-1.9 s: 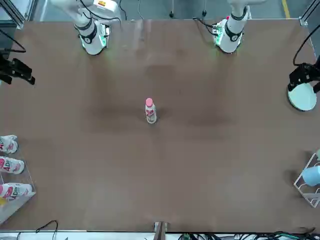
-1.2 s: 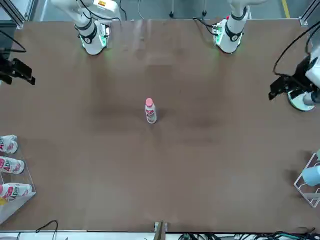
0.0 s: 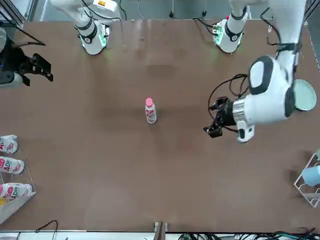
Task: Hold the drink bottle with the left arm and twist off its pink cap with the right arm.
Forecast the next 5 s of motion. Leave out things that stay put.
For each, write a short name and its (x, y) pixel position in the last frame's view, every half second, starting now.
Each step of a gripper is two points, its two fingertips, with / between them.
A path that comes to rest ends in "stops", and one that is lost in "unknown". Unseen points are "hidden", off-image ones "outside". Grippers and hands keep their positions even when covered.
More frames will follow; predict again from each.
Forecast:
left gripper: (53, 80)/(50, 68) (54, 80)/(51, 67) (54, 80)/(53, 67) (59, 79)/(58, 67) (65, 82)/(63, 70) (65, 82)/(63, 70) (75, 82)/(74, 70) (85, 82)/(84, 71) (99, 83)/(98, 72) (124, 92)/(124, 83) (140, 99)/(142, 91)
right gripper: (204, 129)/(210, 108) (181, 140)/(183, 121) (167, 142)/(169, 123) (165, 140)/(166, 121) (164, 140)/(166, 121) (158, 136)/(161, 119) (156, 134)/(159, 116) (155, 131)/(158, 114) (153, 127)/(156, 111) (151, 125)/(155, 110) (151, 125)/(154, 109)

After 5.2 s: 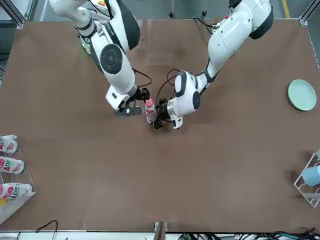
left gripper: (146, 102)/(148, 94) (152, 105)/(154, 96) (153, 108)/(156, 98) (153, 109)/(156, 100) (152, 111)/(156, 101) (150, 112)/(155, 103) (150, 112)/(155, 103) (150, 111)/(155, 103) (150, 109)/(152, 102) (150, 108)/(151, 101) (151, 108)/(150, 101)

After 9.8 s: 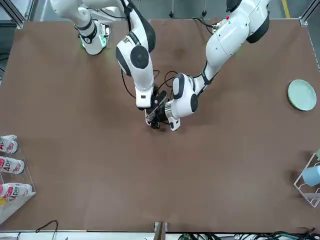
left gripper: (153, 106)/(146, 104) (154, 106)/(144, 104) (158, 107)/(141, 111) (158, 107)/(139, 112) (155, 108)/(142, 101) (154, 109)/(150, 98) (152, 110)/(155, 99) (152, 110)/(155, 100) (152, 111)/(155, 101) stops

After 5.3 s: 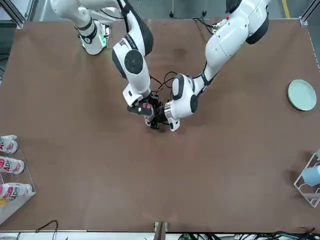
left gripper: (150, 112)/(154, 102) (150, 111)/(153, 102) (149, 110)/(152, 103) (149, 109)/(151, 103) (149, 109)/(151, 103) (149, 109)/(150, 103) (150, 109)/(149, 103) stops

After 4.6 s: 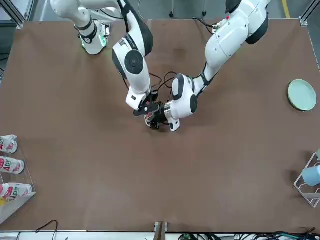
left gripper: (150, 109)/(147, 103) (151, 109)/(146, 103) (151, 108)/(145, 104) (151, 108)/(145, 105) (151, 108)/(145, 106) (151, 108)/(145, 106) (151, 108)/(145, 108) (151, 109)/(145, 109) (152, 109)/(145, 110) (153, 109)/(145, 111) (155, 110)/(143, 114)

